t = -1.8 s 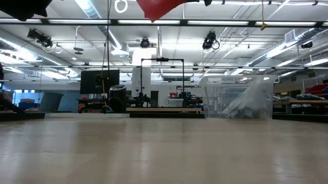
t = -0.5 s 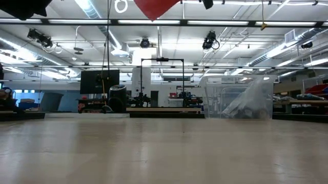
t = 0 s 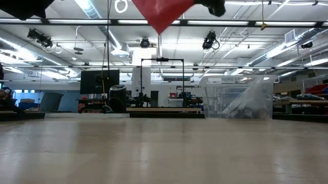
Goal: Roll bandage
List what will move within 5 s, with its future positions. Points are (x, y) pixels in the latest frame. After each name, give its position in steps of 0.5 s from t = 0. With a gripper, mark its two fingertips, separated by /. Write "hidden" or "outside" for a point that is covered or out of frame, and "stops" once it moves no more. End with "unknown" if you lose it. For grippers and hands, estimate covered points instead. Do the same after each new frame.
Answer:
red bandage roll: (161, 11) (168, 21) (160, 22) (152, 23) (146, 25) (143, 30) (141, 34) (153, 36) (168, 37) (172, 25) (168, 16)
robot's left gripper: outside outside outside outside outside outside outside outside outside outside (139, 2)/(139, 2)
robot's right gripper: outside/(176, 6) (176, 8)/(192, 32) (176, 3)/(186, 28) outside/(185, 20) outside outside/(196, 18) outside/(197, 6) (179, 13)/(184, 36) (173, 40)/(178, 50) (180, 37)/(180, 37) outside

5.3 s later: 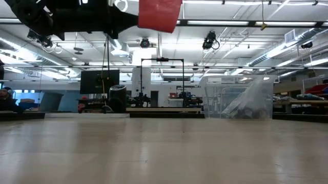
red bandage roll: (159, 14) (153, 22) hidden hidden (148, 2) hidden (140, 6) (144, 6) (147, 7) (154, 9) (156, 9)
robot's left gripper: (142, 20)/(142, 20) (136, 32)/(136, 32) (125, 6)/(125, 6) outside outside outside outside outside outside outside outside
robot's right gripper: outside outside outside outside outside outside outside (199, 8)/(206, 17) outside outside (174, 12)/(174, 12)

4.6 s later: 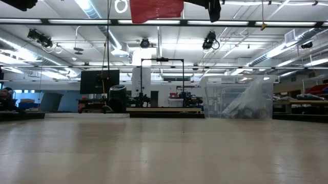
red bandage roll: (156, 10) (156, 8) (157, 7) (160, 5) (171, 2) hidden hidden (172, 4) (167, 5) hidden hidden
robot's left gripper: outside outside outside (139, 2)/(139, 2) outside outside outside outside outside outside outside
robot's right gripper: outside (175, 10)/(175, 10) outside outside outside outside outside outside outside/(163, 15) outside outside

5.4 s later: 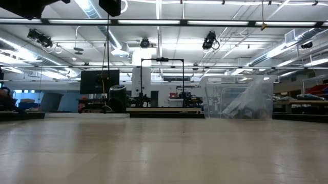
red bandage roll: hidden hidden hidden hidden hidden hidden hidden (155, 42) (116, 106) (86, 111) (73, 113)
robot's left gripper: outside outside outside outside outside outside outside outside outside (136, 4)/(136, 4) (99, 58)/(99, 58)
robot's right gripper: outside outside outside outside outside outside outside outside outside outside (146, 57)/(149, 64)

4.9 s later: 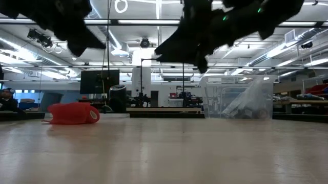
red bandage roll: (73, 113) (73, 113) (79, 113) (89, 113) (91, 114) (94, 114) (100, 114) (103, 114) (115, 97) (133, 68) (143, 43)
robot's left gripper: (105, 48)/(105, 48) (72, 91)/(72, 91) (70, 108)/(70, 108) (78, 102)/(78, 102) (89, 101)/(90, 97) (89, 111)/(91, 105) (94, 112)/(96, 105) (103, 109)/(103, 106) (112, 93)/(112, 93) (130, 61)/(130, 61) (132, 25)/(132, 25)
robot's right gripper: (155, 51)/(158, 58) (133, 79)/(136, 83) (133, 81)/(135, 83) (133, 78)/(135, 81) (132, 77)/(134, 79) (133, 78)/(135, 82) (134, 82)/(138, 87) (137, 88)/(143, 94) (137, 88)/(143, 94) (151, 53)/(158, 60) (164, 23)/(173, 33)

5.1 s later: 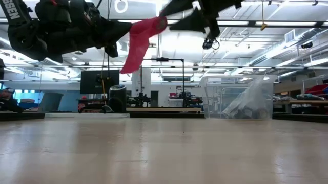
red bandage roll: (142, 39) (148, 29) (152, 31) (160, 26) (167, 22) (168, 25) (168, 28) (168, 28) (169, 27) (171, 25) (175, 19)
robot's left gripper: (132, 25)/(132, 25) (135, 14)/(135, 14) (136, 12)/(136, 12) (134, 12)/(134, 12) (143, 12)/(140, 9) (149, 12)/(144, 5) (147, 7)/outside (154, 5)/outside (153, 1)/outside (156, 4)/(156, 4) outside
robot's right gripper: (160, 14)/(169, 27) (155, 10)/(164, 24) (160, 12)/(162, 15) outside/(176, 1) outside outside outside/(180, 1) outside outside/(179, 1) outside outside/(203, 17)

